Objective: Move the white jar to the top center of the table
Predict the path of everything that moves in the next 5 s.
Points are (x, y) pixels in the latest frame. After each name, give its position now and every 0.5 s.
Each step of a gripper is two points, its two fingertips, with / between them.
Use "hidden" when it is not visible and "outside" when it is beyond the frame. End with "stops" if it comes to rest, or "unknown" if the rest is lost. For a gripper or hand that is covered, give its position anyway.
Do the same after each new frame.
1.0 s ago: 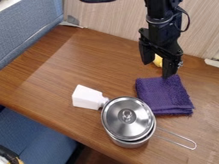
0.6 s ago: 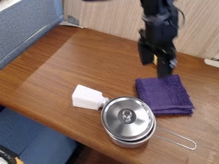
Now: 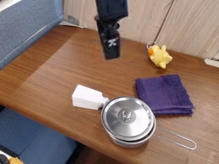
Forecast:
white jar with silver cap: (89, 98) (89, 98) (89, 98) (95, 97) (99, 97) (99, 92) (100, 61) (108, 46) (115, 46) (121, 46) (126, 46)
black robot gripper: (109, 47)/(113, 58) (86, 63)/(85, 77) (84, 81)/(82, 96) (86, 92)/(84, 108) (88, 96)/(87, 110) (88, 92)/(87, 105) (90, 64)/(90, 75) (97, 49)/(99, 59) (105, 48)/(107, 58) (112, 47)/(115, 56) (115, 46)/(119, 56)

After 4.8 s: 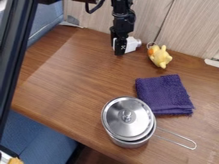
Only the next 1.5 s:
black robot gripper: (116, 46)/(119, 55) (113, 46)/(119, 57) (114, 45)/(121, 55) (114, 30)/(123, 42)

